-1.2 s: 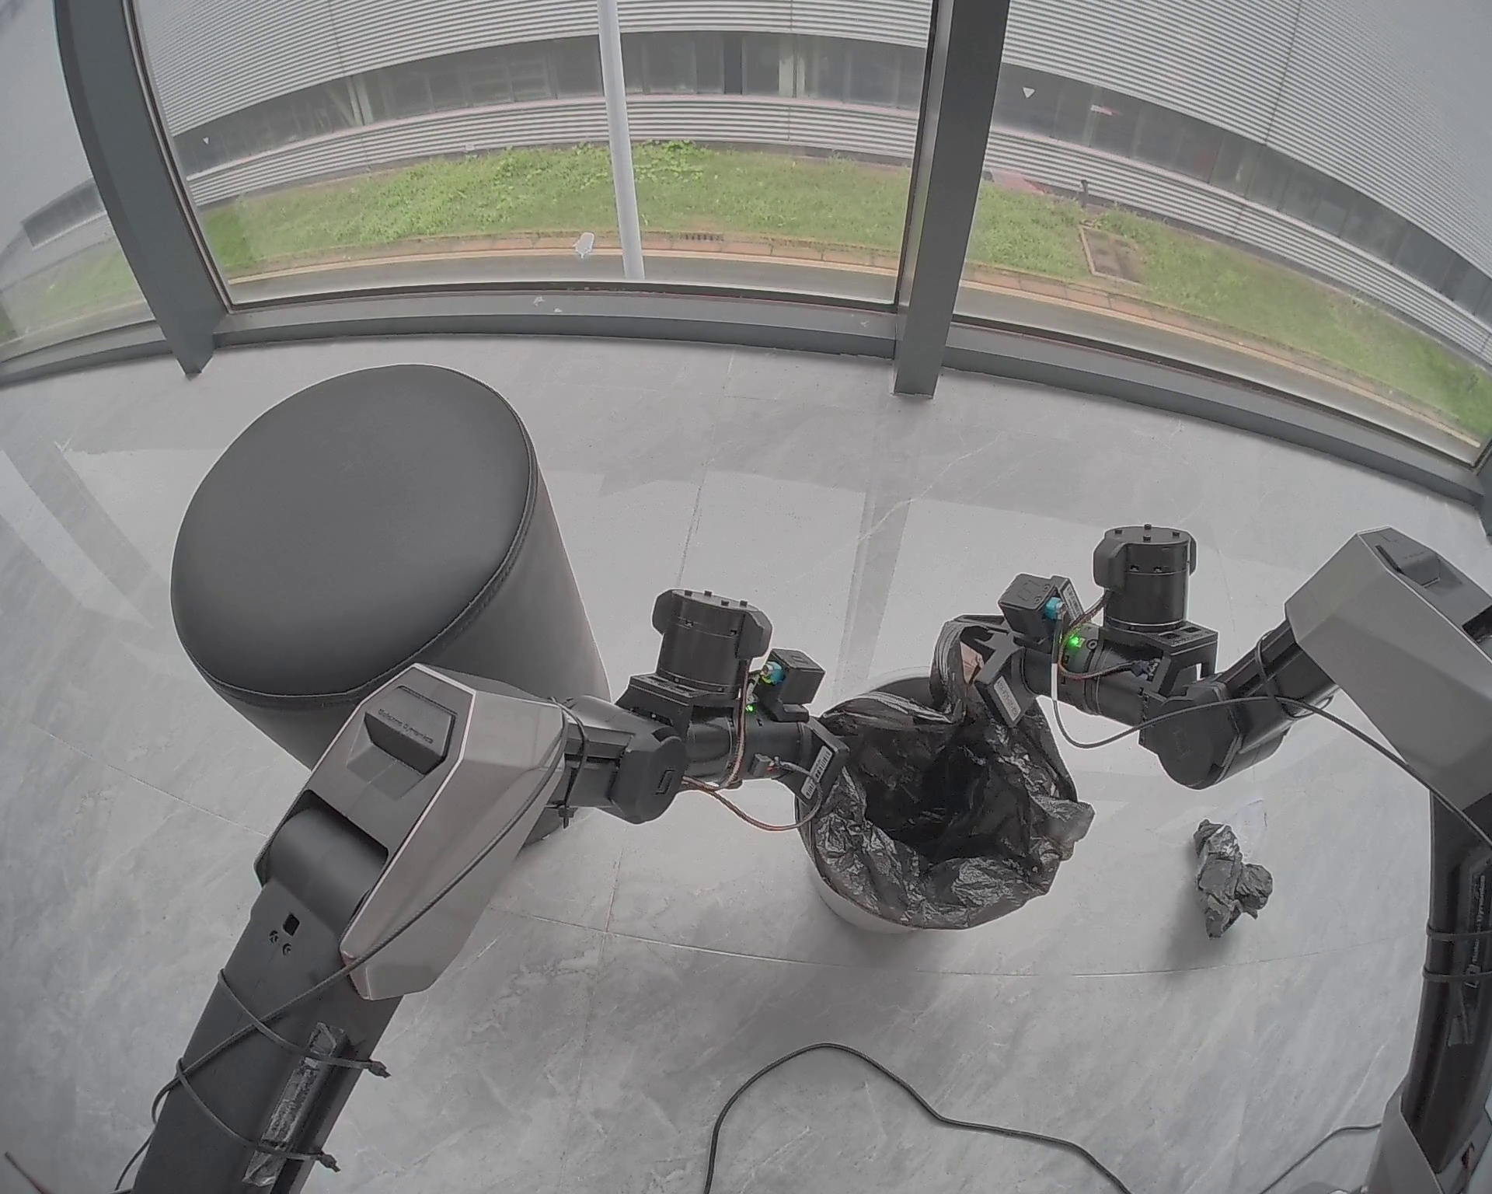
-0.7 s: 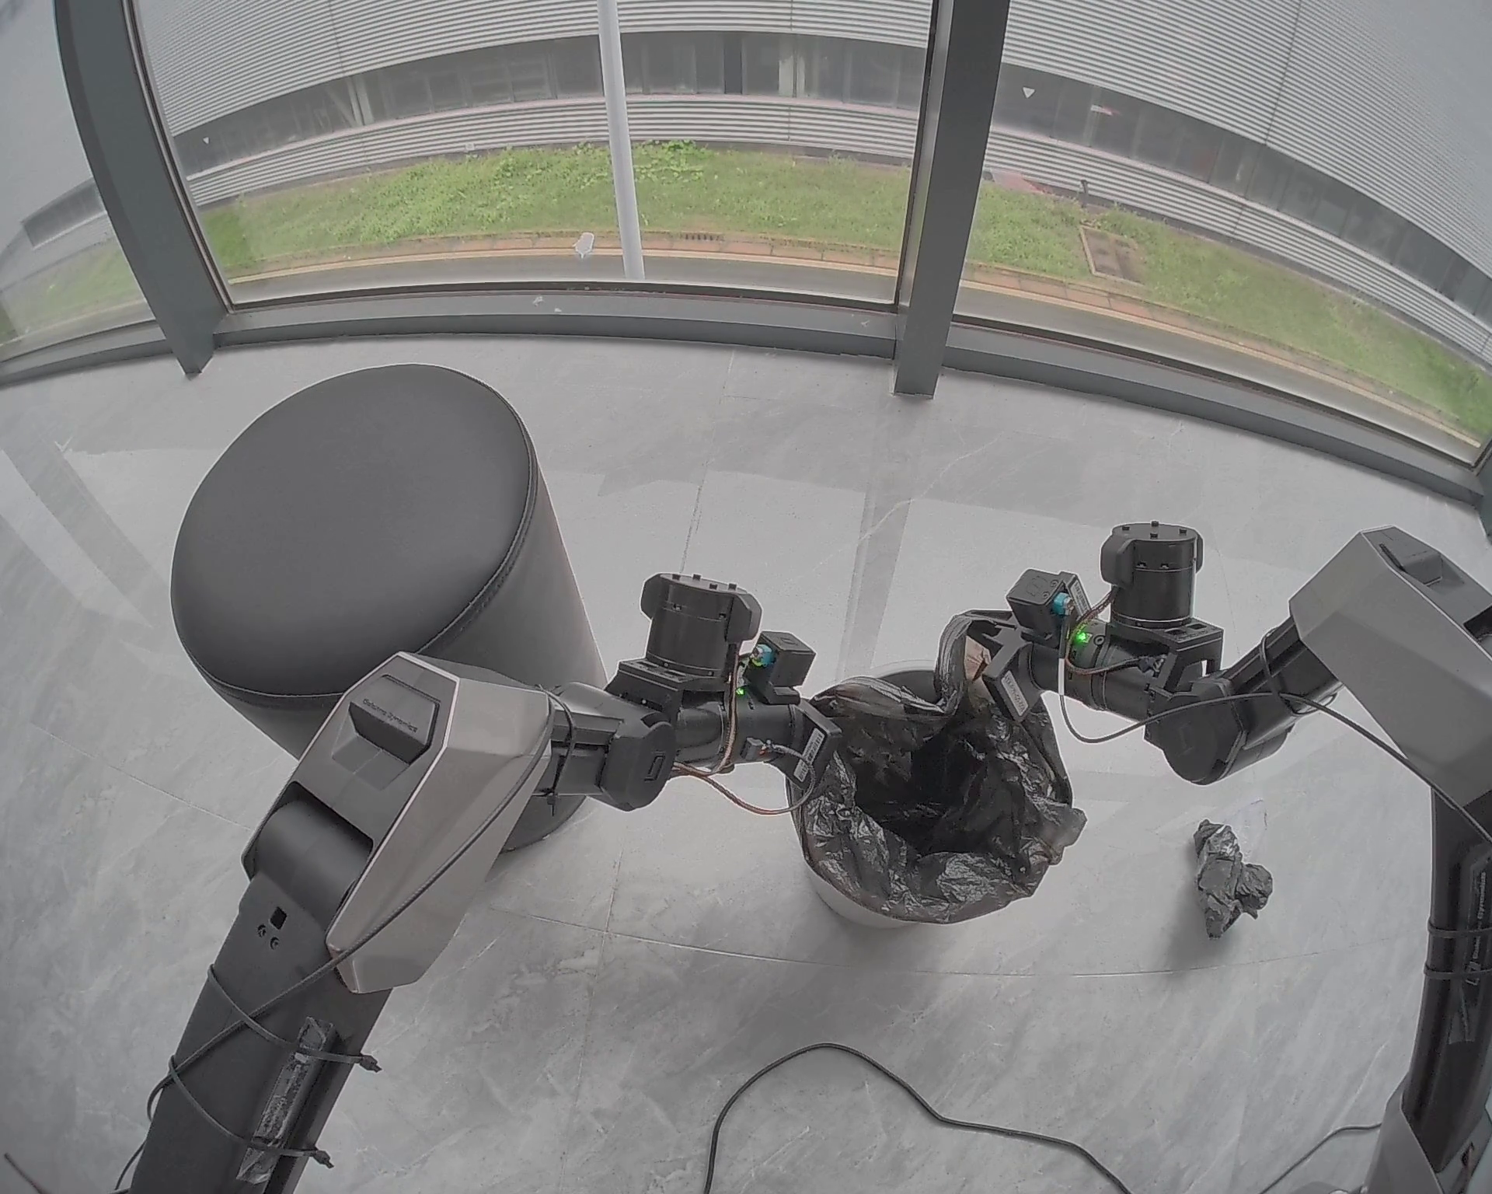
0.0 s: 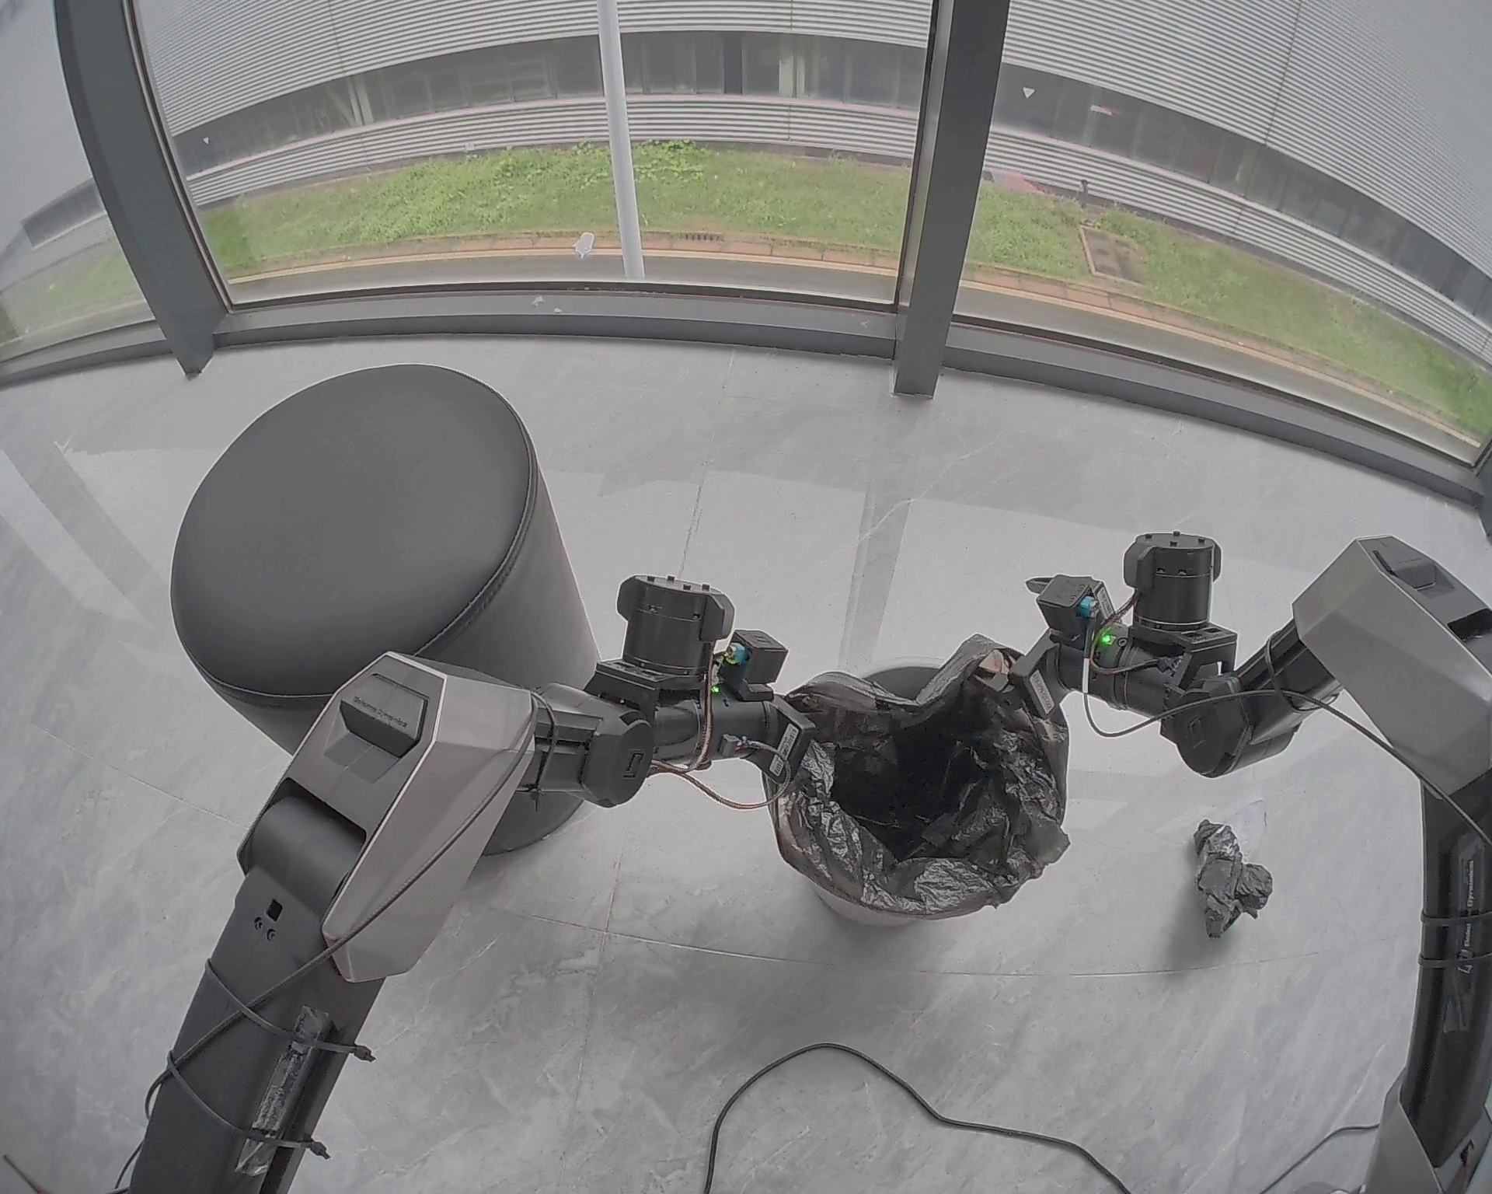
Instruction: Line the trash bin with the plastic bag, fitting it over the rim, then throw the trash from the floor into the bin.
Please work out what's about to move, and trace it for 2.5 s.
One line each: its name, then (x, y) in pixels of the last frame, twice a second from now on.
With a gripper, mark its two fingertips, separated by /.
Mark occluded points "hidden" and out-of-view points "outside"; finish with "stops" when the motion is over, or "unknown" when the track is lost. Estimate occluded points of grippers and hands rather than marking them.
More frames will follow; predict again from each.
robot's left gripper: (819, 706)/(823, 709) (802, 684)/(812, 691) (758, 648)/(838, 698) (717, 593)/(801, 640) (741, 540)/(832, 589) (753, 517)/(848, 567)
robot's right gripper: (964, 657)/(1030, 582) (959, 644)/(1025, 571) (959, 637)/(1027, 566) (950, 626)/(1019, 561) (979, 628)/(1046, 569) (1018, 641)/(1085, 583)

